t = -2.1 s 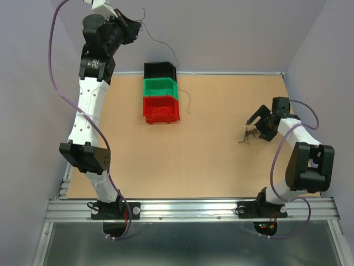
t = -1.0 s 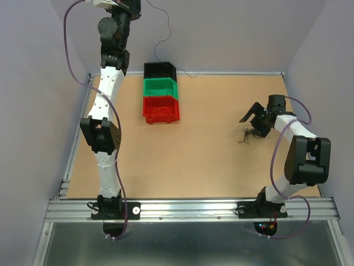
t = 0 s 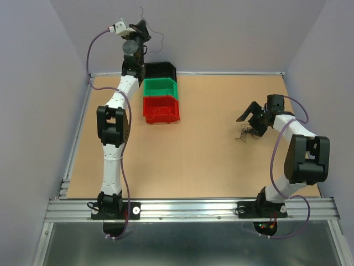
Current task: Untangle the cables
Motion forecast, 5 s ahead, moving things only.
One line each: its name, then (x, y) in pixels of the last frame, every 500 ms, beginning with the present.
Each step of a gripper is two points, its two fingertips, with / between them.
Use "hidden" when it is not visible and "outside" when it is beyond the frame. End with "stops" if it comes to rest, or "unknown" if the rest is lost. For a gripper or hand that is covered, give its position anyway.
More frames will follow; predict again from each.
joined red, green and black bins: (161, 93) (161, 93) (161, 93) (161, 93) (161, 93) (161, 93) (161, 93) (161, 94) (162, 98) (163, 104) (163, 104)
thin dark cable: (154, 50) (157, 64) (158, 71) (159, 73) (158, 72) (158, 72) (158, 72) (158, 73) (158, 77) (160, 82) (160, 82)
robot's left gripper: (142, 21)/(142, 21) (153, 50)/(153, 50) (152, 61)/(152, 61) (156, 82)/(156, 82) (157, 74)/(157, 74) (157, 58)/(157, 58) (154, 72)/(154, 71) (149, 75)/(155, 72) (149, 80)/(155, 78) (154, 84)/(163, 83) (145, 72)/(160, 68)

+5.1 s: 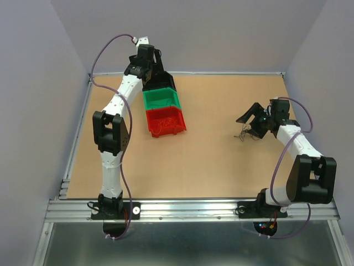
thin dark cable: (248, 132) (248, 132) (248, 132) (248, 132) (248, 132) (246, 131) (240, 126) (222, 115) (220, 115) stops
tangled thin dark cable: (246, 132) (246, 132) (246, 132) (246, 132) (246, 132) (245, 132) (239, 129) (221, 119) (220, 120) (220, 120) (220, 123)
robot's left gripper: (142, 72)/(158, 68) (141, 102)/(155, 98) (142, 107)/(152, 104) (146, 105)/(148, 105) (144, 105)/(153, 105) (128, 97)/(146, 94) (129, 97)/(147, 94) (181, 100)/(196, 103) (207, 104)/(219, 108) (212, 114)/(222, 118) (219, 120)/(219, 120)
robot's right gripper: (236, 120)/(246, 130) (234, 122)/(244, 132) (234, 123)/(244, 133) (234, 122)/(244, 132) (235, 122)/(245, 132) (245, 123)/(257, 134) (237, 126)/(237, 126) (221, 117)/(221, 117) (218, 119)/(218, 119) stops

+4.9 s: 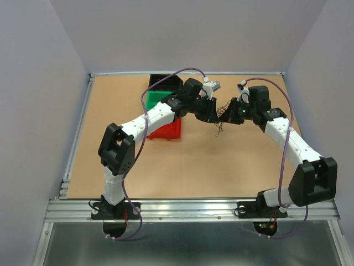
thin dark cable: (220, 115) (220, 124) (223, 124) (203, 107) (193, 93) (197, 91) (206, 85) (209, 80) (208, 79) (206, 77) (182, 71)
tangled thin dark cable: (220, 120) (219, 129) (225, 136) (221, 134) (199, 121) (192, 118) (197, 122) stops
robot's left gripper: (216, 121)/(219, 121) (219, 116)/(219, 116) (214, 101)/(214, 101) (192, 76)/(192, 76) (179, 64)/(179, 64) (199, 69)/(199, 69) (209, 59)/(209, 59) (207, 53)/(207, 53) (205, 51)/(205, 51) (204, 50)/(204, 50) (172, 24)/(172, 24)
robot's right gripper: (218, 119)/(218, 119) (221, 129)/(222, 130) (230, 135)/(240, 142) (235, 139)/(247, 147) (243, 140)/(253, 147) (227, 111)/(239, 118) (203, 108)/(214, 110) (201, 99)/(209, 100) (206, 99)/(213, 97) (193, 98)/(199, 96) (201, 125)/(203, 125)

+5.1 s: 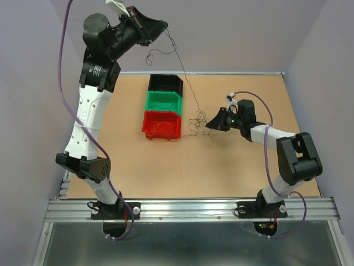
thin dark cable: (178, 70) (185, 72) (184, 75) (186, 74) (176, 65) (168, 71) (166, 82) (165, 92) (165, 88) (165, 86) (165, 81)
tangled thin dark cable: (199, 125) (206, 127) stops
robot's left gripper: (167, 22)/(167, 22) (159, 24)/(159, 24) (152, 40)/(152, 40) (168, 44)/(168, 44) (166, 46)/(166, 46) (160, 55)/(160, 55) (160, 77)/(160, 77) (161, 86)/(161, 86) (161, 76)/(161, 76) (158, 72)/(158, 72) (155, 64)/(155, 64)
robot's right gripper: (205, 125)/(207, 125) (224, 127)/(224, 127) (238, 124)/(238, 124) (222, 90)/(222, 90) (200, 70)/(200, 70) (182, 73)/(182, 73) (176, 79)/(176, 79) (174, 92)/(174, 92) (177, 88)/(177, 88) (172, 84)/(173, 84) (170, 84)/(177, 87)

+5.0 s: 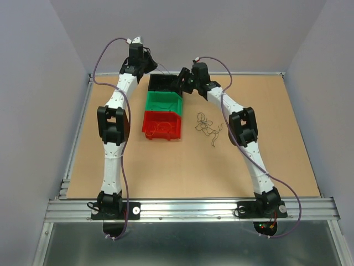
robot's left gripper: (155, 64)/(155, 64) (153, 66)/(153, 66) (158, 73)/(158, 73) (155, 78)/(155, 78) (154, 84)/(159, 83) (151, 68)/(162, 64) (149, 82)/(162, 74) (158, 92)/(168, 84) (159, 99)/(167, 91) (161, 94)/(166, 89) (158, 93)/(167, 86)
robot's right gripper: (170, 84)/(177, 87) (180, 71)/(188, 75) (175, 76)/(181, 80) (174, 78)/(178, 81) (175, 84)/(180, 87) (181, 78)/(186, 80) (192, 84)/(200, 88) (204, 96)/(212, 101) (216, 96)/(225, 102) (218, 97)/(227, 103) (219, 100)/(227, 106)

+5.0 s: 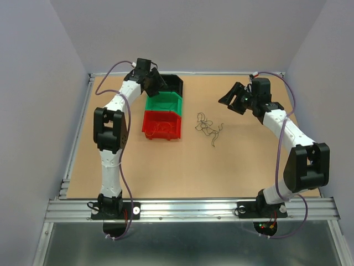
robot's left gripper: (158, 93)/(167, 86) (154, 98)/(164, 90) (158, 96)/(166, 90) (161, 92)/(161, 91) (160, 83)/(161, 83) (154, 82)/(154, 82) (164, 88)/(164, 88) (152, 90)/(157, 91) (148, 76)/(159, 76) (141, 77)/(161, 75) (146, 78)/(164, 77)
robot's right gripper: (219, 100)/(227, 106) (218, 100)/(226, 106) (217, 101)/(226, 106) (217, 101)/(226, 106) (217, 102)/(225, 107) (217, 103)/(225, 108) (216, 104)/(224, 109) (215, 109)/(224, 114) (216, 122)/(227, 126) (212, 128)/(222, 129) (216, 133)/(216, 133)

